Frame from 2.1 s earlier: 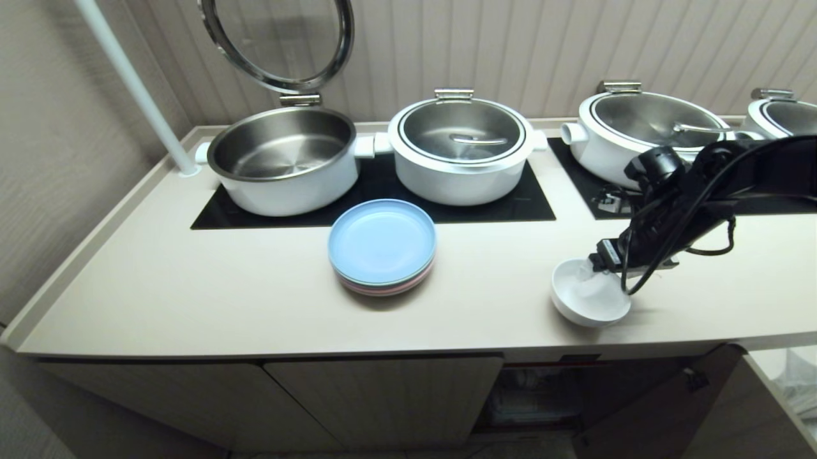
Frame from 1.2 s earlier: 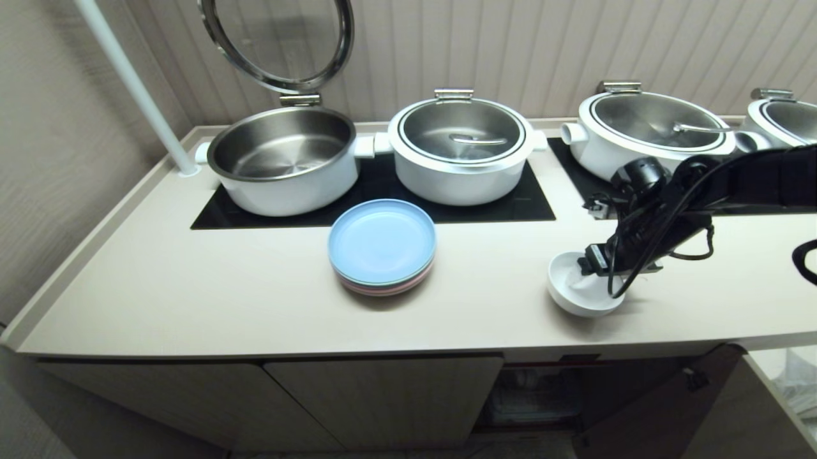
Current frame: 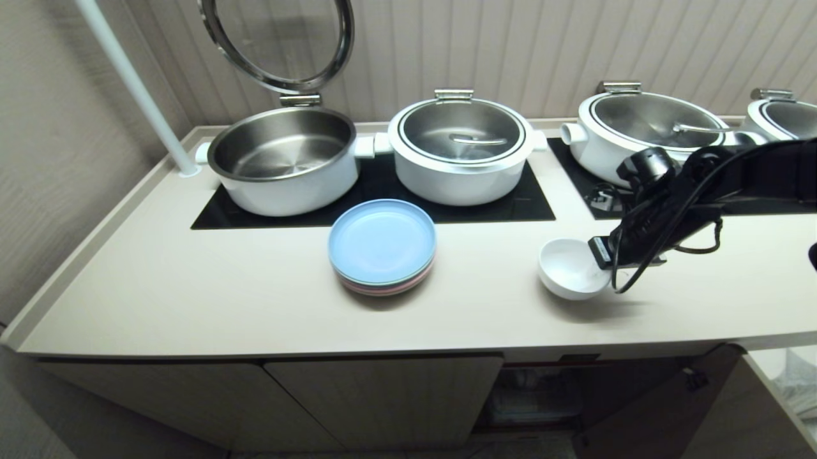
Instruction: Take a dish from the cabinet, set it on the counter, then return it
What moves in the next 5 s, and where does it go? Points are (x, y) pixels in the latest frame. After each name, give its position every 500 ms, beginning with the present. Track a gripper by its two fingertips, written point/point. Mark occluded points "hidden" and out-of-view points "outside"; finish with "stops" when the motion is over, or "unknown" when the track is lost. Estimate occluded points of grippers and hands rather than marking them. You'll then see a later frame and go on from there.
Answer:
white bowl: (573, 269) (577, 269) (581, 270) (587, 273) (602, 287) (625, 308) (649, 345) (680, 407) (715, 451) (733, 458) hidden
robot's right gripper: (594, 273)/(600, 272) (596, 272)/(601, 272) (603, 274)/(608, 274) (610, 278)/(615, 279) (623, 291)/(628, 292) (644, 309)/(650, 310) (669, 342)/(674, 343) (700, 412)/(706, 413) outside outside outside

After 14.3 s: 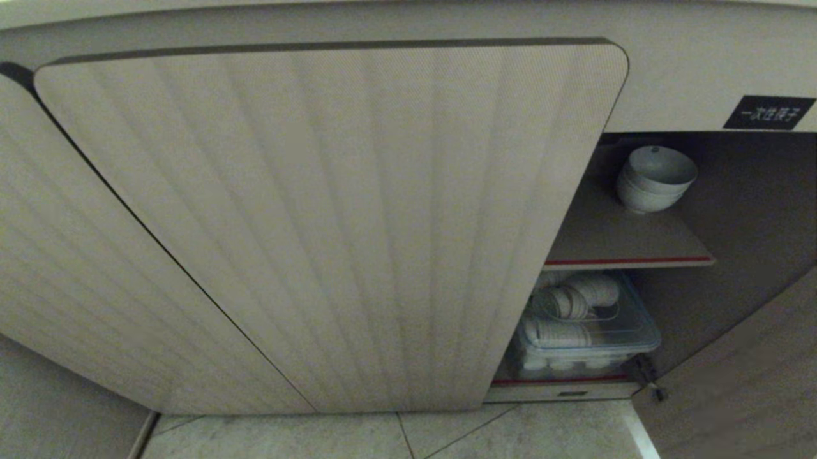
white bowl: hidden hidden hidden (713, 437) (683, 402) (646, 362) (608, 320) (605, 307) (607, 291) (608, 276) (603, 265)
robot's right gripper: outside outside outside (739, 448)/(745, 448) (703, 403)/(710, 404) (668, 372)/(674, 375) (633, 341)/(638, 345) (627, 325)/(632, 329) (631, 314)/(636, 318) (631, 294)/(637, 298) (627, 290)/(632, 294)

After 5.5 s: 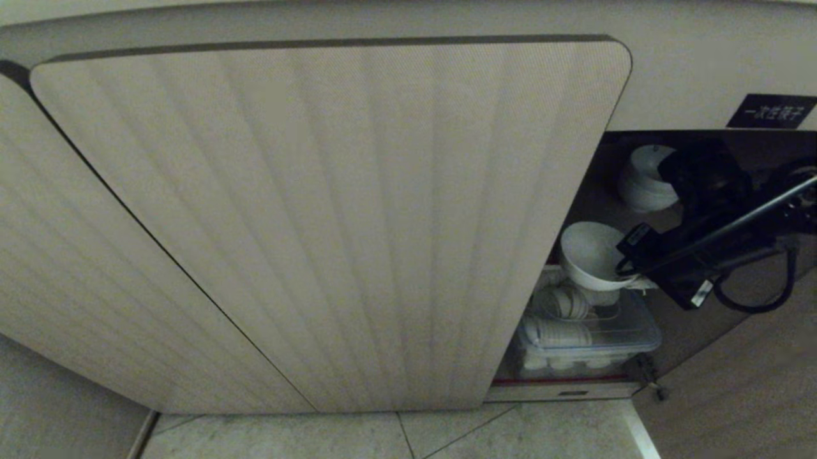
white bowl: (597, 256) (592, 244) (590, 238) (586, 233) (583, 228) stops
robot's right gripper: (620, 277)/(625, 281) (612, 265)/(617, 269) (608, 260)/(612, 264) (601, 255)/(605, 259) (597, 248)/(601, 252) (596, 248)/(599, 252) (597, 243)/(600, 247) (596, 244)/(599, 248) (590, 236)/(603, 253) (582, 226)/(610, 262) (582, 225)/(618, 265)

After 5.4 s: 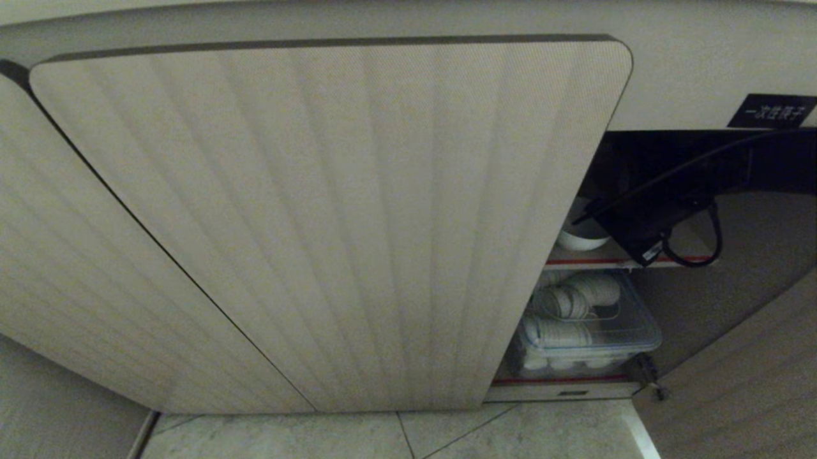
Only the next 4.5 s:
robot's right gripper: (581, 222)/(622, 262) (580, 218)/(626, 255) (582, 211)/(631, 245) (582, 200)/(631, 231) (580, 199)/(631, 226) (579, 197)/(632, 219) (580, 201)/(634, 220) (585, 203)/(630, 217) (608, 207)/(610, 207) (614, 213)/(616, 213)

